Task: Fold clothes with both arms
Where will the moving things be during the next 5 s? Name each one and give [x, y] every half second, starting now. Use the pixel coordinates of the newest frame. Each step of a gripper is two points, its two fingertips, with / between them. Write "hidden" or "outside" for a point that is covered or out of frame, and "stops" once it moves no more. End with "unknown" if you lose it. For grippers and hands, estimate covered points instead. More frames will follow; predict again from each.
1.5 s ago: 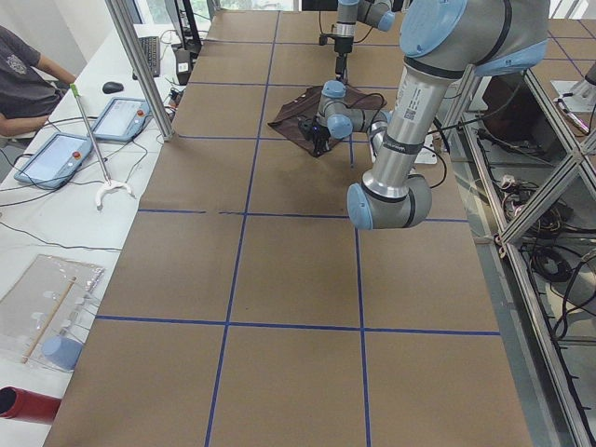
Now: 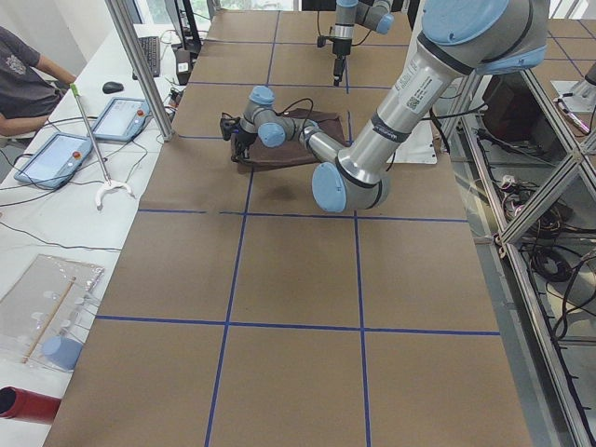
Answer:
robot's left gripper: [236, 161]/[236, 161] [220, 158]/[220, 158] [217, 161]/[217, 149] [234, 157]/[235, 140] [244, 152]/[245, 134] [245, 154]/[246, 136] [245, 154]/[246, 136] [245, 152]/[246, 135] [246, 151]/[247, 133] [250, 148]/[251, 130] [271, 151]/[270, 133]
robot's right gripper: [336, 86]/[339, 82] [334, 90]/[337, 85] [324, 94]/[328, 89] [318, 107]/[321, 97] [314, 124]/[317, 112] [320, 129]/[323, 115] [323, 129]/[325, 114] [322, 126]/[324, 111] [319, 119]/[321, 104] [320, 107]/[321, 91] [317, 100]/[318, 86]

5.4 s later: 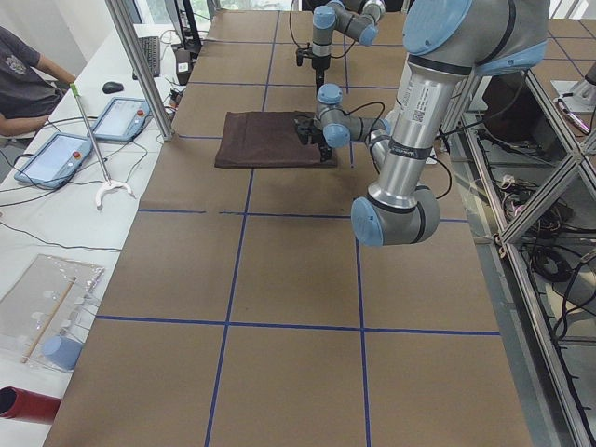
robot's left gripper: [322, 161]/[313, 145] [342, 167]/[332, 153] [342, 166]/[332, 153] [340, 165]/[330, 152] [338, 167]/[328, 154] [337, 168]/[328, 157] [334, 164]/[331, 161] [331, 159]/[331, 159] [327, 158]/[327, 157] stops
robot's right gripper: [319, 98]/[318, 87] [319, 98]/[319, 88] [319, 98]/[319, 88] [318, 98]/[318, 88] [318, 98]/[318, 88] [318, 98]/[318, 88] [318, 98]/[318, 87] [318, 99]/[320, 88] [322, 109]/[330, 100] [319, 120]/[331, 112] [321, 126]/[334, 117]

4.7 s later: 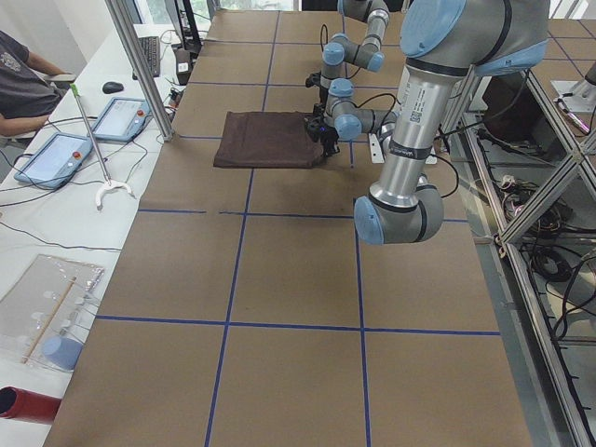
dark brown cloth: [273, 140] [272, 140] [272, 140] [272, 140] [272, 139] [273, 139] [276, 139] [281, 139] [284, 141] stops
robot's left gripper: [325, 157]/[325, 157] [324, 157]/[324, 156] [324, 157]/[323, 156] [323, 157]/[323, 156] [323, 157]/[323, 156] [323, 157]/[323, 156] [324, 156]/[323, 156] [336, 149]/[336, 148] [358, 142]/[357, 141] [342, 140]/[342, 139] [306, 144]/[306, 143]
robot's right gripper: [319, 123]/[331, 115] [323, 127]/[335, 118] [325, 128]/[336, 119] [326, 128]/[335, 120] [326, 127]/[334, 121] [327, 125]/[329, 124] [326, 124]/[327, 123] [331, 118]/[332, 117] [343, 113]/[343, 113] [328, 107]/[328, 107] [296, 112]/[297, 112]

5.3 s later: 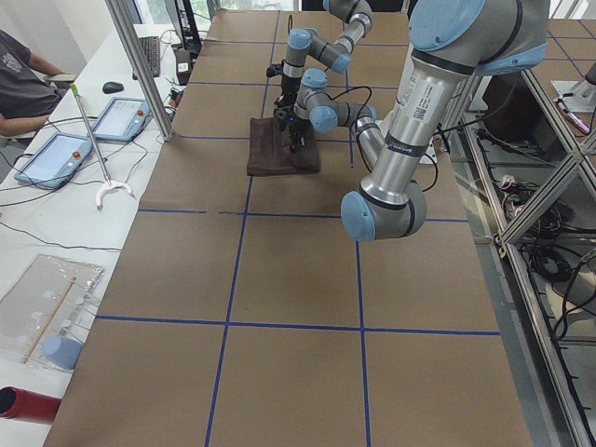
robot's left gripper: [292, 150]/[292, 150] [270, 152]/[269, 152] [235, 168]/[232, 157] [225, 174]/[223, 156] [217, 190]/[222, 171] [196, 232]/[211, 211] [207, 271]/[224, 247] [221, 292]/[236, 265] [233, 311]/[250, 283] [249, 330]/[267, 301] [250, 331]/[268, 301]
robot's right gripper: [284, 118]/[285, 117] [265, 121]/[266, 120] [234, 117]/[243, 113] [224, 104]/[237, 97] [231, 72]/[240, 64] [248, 33]/[252, 24] [275, 16]/[275, 9] [281, 15]/[281, 8] [291, 10]/[290, 3] [297, 9]/[297, 2] [297, 9]/[297, 2]

